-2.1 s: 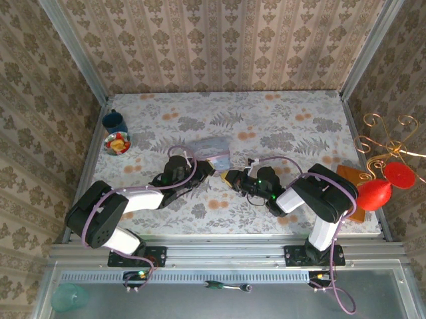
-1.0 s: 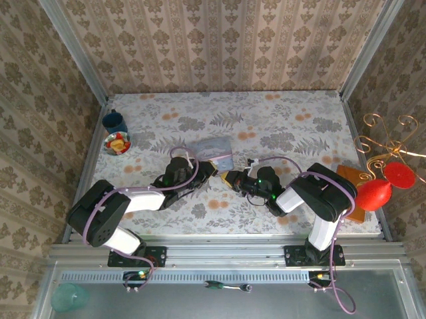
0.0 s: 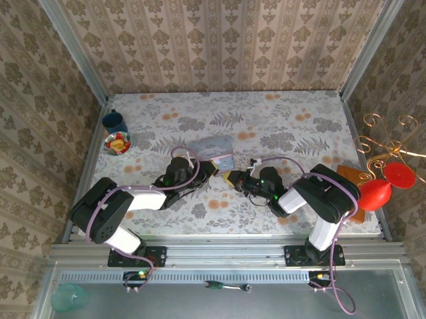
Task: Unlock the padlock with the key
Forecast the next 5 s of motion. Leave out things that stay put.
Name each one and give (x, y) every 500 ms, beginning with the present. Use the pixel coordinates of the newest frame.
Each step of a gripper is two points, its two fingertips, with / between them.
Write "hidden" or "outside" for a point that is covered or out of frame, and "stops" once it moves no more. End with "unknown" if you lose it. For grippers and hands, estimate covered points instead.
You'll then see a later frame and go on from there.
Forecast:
robot's right gripper: (225, 175)/(225, 176) (226, 175)/(226, 176) (226, 175)/(226, 176) (226, 175)/(226, 176) (226, 175)/(226, 175) (227, 173)/(227, 173) (227, 170)/(227, 171) (227, 168)/(227, 169) (225, 166)/(226, 167) stops

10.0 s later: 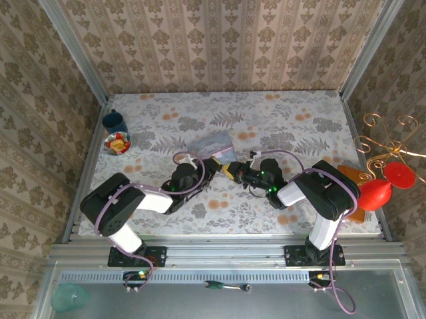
light blue tin box with pink rim: (212, 151) (212, 148) (211, 151) (207, 156) (203, 158) (204, 156) (207, 154) stops
small black padlock: (218, 165) (218, 162) (217, 164) (210, 168) (203, 171) (204, 172) (207, 173) (209, 173) stops
small silver key: (222, 169) (223, 167) (222, 169) (214, 174) (206, 178) (206, 180) (210, 181) (212, 180) hidden hidden hidden
robot's left gripper: (220, 164)/(220, 163) (220, 162)/(220, 160) (219, 163)/(220, 161) (212, 166)/(213, 165) (201, 170)/(202, 169) (202, 178)/(204, 177) (209, 172)/(211, 171) stops
robot's right gripper: (223, 168)/(223, 168) (223, 166)/(223, 166) (222, 166)/(223, 168) (222, 171)/(225, 176) (218, 175)/(226, 175) (220, 190)/(231, 183) (213, 202)/(223, 191) (214, 195)/(222, 187) (216, 184)/(223, 177) (212, 181)/(218, 176) (213, 180)/(216, 178)

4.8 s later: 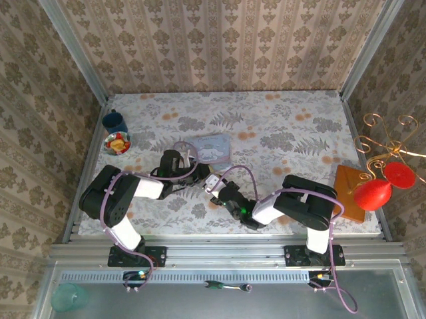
robot's left gripper: (212, 172)/(213, 171) (212, 171)/(213, 170) (212, 171)/(213, 170) (209, 172)/(210, 170) (208, 175)/(211, 173) (204, 176)/(210, 172) (200, 172)/(206, 169) (178, 160)/(187, 158) (174, 168)/(182, 164) (172, 166)/(181, 162) (173, 142)/(185, 138)
robot's right gripper: (213, 181)/(216, 177) (213, 179)/(215, 177) (213, 178)/(214, 178) (211, 179)/(212, 179) (212, 181)/(212, 180) (213, 182)/(215, 181) (215, 182)/(222, 180) (207, 172)/(214, 170) (209, 180)/(214, 178) (211, 179)/(212, 178) (214, 178)/(215, 178)

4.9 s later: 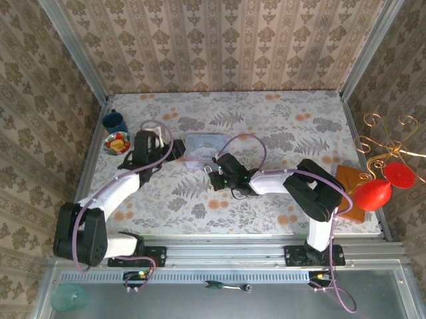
light blue tin box with pink rim: (206, 151) (211, 149) (216, 146) (222, 143) (224, 142) (223, 141) (223, 141) (222, 142) (217, 146) stops
small black padlock: (210, 173) (217, 169) (224, 165) (232, 161) (235, 158) (236, 157) (237, 154) (236, 154) (232, 167) (231, 188) (230, 205)
robot's left gripper: (171, 149)/(182, 145) (187, 146)/(199, 143) (195, 148)/(208, 146) (202, 153)/(214, 150) (206, 154)/(218, 152) (207, 155)/(219, 152) (207, 155)/(219, 152) (202, 159)/(215, 157) (189, 169)/(203, 169) (177, 163)/(194, 166) (169, 162)/(187, 165)
robot's right gripper: (214, 178)/(215, 177) (218, 175)/(219, 175) (226, 171)/(227, 171) (232, 166)/(234, 166) (235, 161)/(236, 162) (237, 159)/(238, 159) (238, 154)/(239, 155) (237, 153)/(239, 154) (231, 168)/(232, 168) (233, 191)/(234, 190) (230, 213)/(231, 213)

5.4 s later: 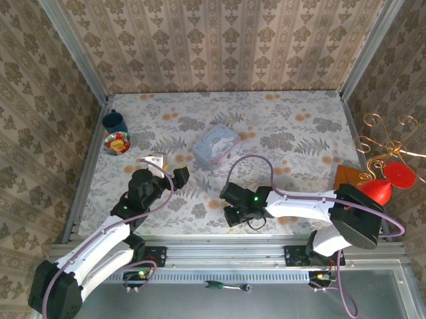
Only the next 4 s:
robot's left gripper: (168, 163)/(186, 166) (168, 164)/(186, 166) (168, 165)/(186, 167) (160, 164)/(182, 166) (142, 157)/(168, 158) (126, 161)/(151, 161) (124, 160)/(148, 159) (126, 149)/(149, 148) (126, 149)/(150, 148)
robot's right gripper: (230, 218)/(231, 217) (231, 220)/(235, 218) (233, 216)/(241, 213) (232, 192)/(255, 180) (256, 159)/(281, 149) (280, 159)/(305, 155) (283, 147)/(308, 146) stops

